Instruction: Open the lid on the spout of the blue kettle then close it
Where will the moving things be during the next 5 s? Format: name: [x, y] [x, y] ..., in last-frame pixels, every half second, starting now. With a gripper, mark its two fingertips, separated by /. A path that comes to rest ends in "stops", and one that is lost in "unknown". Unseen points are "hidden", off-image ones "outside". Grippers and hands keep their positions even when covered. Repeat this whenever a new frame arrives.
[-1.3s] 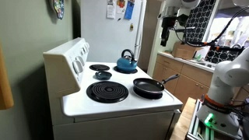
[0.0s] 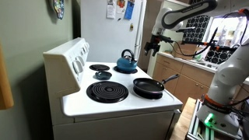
gripper: [153, 56]/[146, 56] [152, 56]/[145, 56] [148, 57]/[142, 57] [144, 58]/[137, 59] [140, 60]/[134, 60] [138, 60]/[133, 60] stops

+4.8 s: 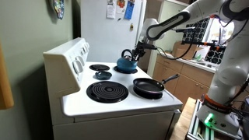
gripper: [137, 61]/[134, 61] [138, 60]/[134, 60] [138, 59]/[135, 59] [138, 58]/[135, 58] [139, 57]/[135, 57] [138, 56]/[135, 56] [138, 56]/[135, 56] [138, 56]/[135, 56] [138, 57]/[135, 57] stops

